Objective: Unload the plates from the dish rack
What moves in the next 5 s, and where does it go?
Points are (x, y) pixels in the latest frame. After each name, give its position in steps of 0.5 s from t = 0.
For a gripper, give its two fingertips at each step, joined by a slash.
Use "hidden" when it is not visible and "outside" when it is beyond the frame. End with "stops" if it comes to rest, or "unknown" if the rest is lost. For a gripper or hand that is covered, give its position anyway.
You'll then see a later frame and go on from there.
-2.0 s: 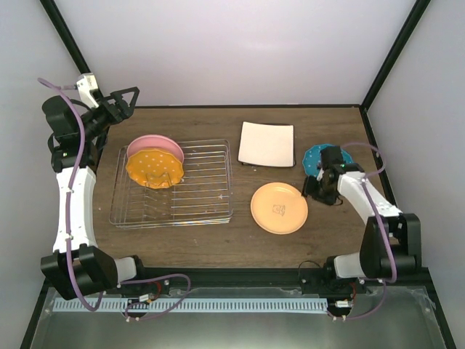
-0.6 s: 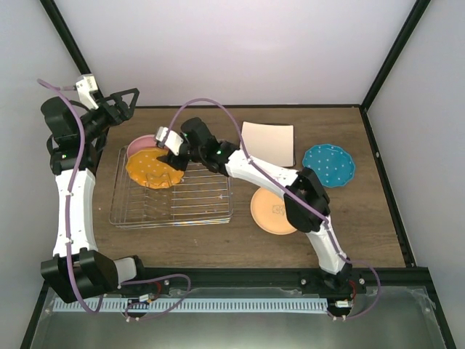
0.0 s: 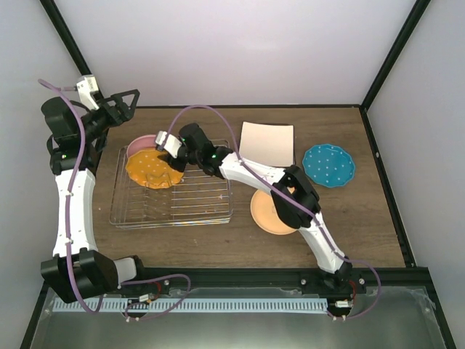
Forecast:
orange polka-dot scalloped plate: (155, 168) (155, 168) (156, 159) (159, 149) (229, 108) (308, 126) (330, 160) (330, 160) stops
robot's left gripper: (120, 97)/(138, 92) (120, 97)/(138, 92) (120, 96)/(138, 91) (120, 94)/(137, 89) (116, 86)/(133, 81) (117, 82)/(132, 77) (118, 84)/(134, 79) (119, 87)/(135, 82) stops
robot's right gripper: (159, 158)/(162, 149) (161, 153)/(162, 150) (162, 151)/(163, 149) (167, 132)/(168, 129) (220, 97)/(221, 95) (362, 127)/(364, 128) (353, 164)/(355, 166) (352, 167)/(353, 169) (349, 170)/(351, 174) (348, 163)/(355, 175) (343, 126)/(352, 138)

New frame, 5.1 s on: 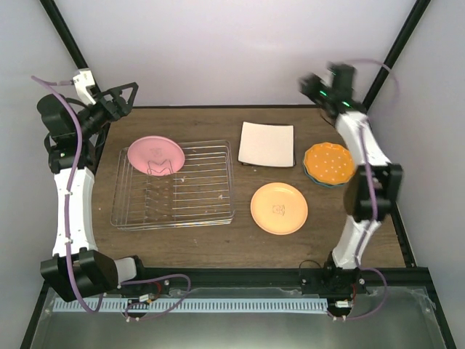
pink round plate: (156, 156) (156, 156) (156, 156) (156, 156) (156, 156) (157, 155) (157, 142) (214, 112) (276, 127) (285, 169) (287, 194)
wire dish rack: (174, 185) (174, 185) (174, 185) (174, 185) (174, 185) (178, 186) (182, 188) stops
robot's left gripper: (120, 89)/(136, 85) (119, 94)/(137, 91) (120, 98)/(138, 94) (121, 99)/(139, 96) (121, 100)/(139, 96) (121, 100)/(139, 96) (121, 99)/(139, 96) (120, 95)/(137, 92) stops
robot's right gripper: (299, 82)/(310, 90) (185, 121)/(194, 113) (174, 136)/(180, 124) (167, 146)/(171, 133) (169, 153)/(172, 145) (171, 147)/(172, 143) (172, 129)/(173, 126) (212, 98)/(213, 97) (305, 117)/(306, 117) (316, 175)/(317, 176) (311, 192)/(312, 192)

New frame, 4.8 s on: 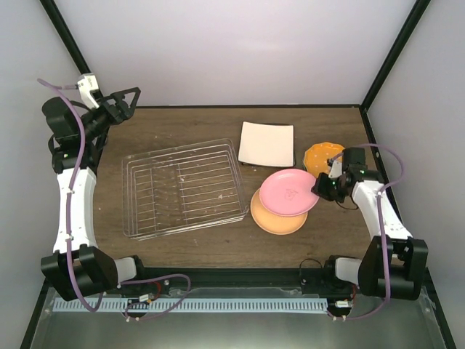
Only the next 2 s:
pink round plate: (289, 192) (283, 196) (281, 205) stops
robot's right gripper: (313, 190)/(314, 190) (305, 193)/(307, 194) (299, 198)/(305, 201) (294, 195)/(314, 203) (301, 163)/(325, 173)

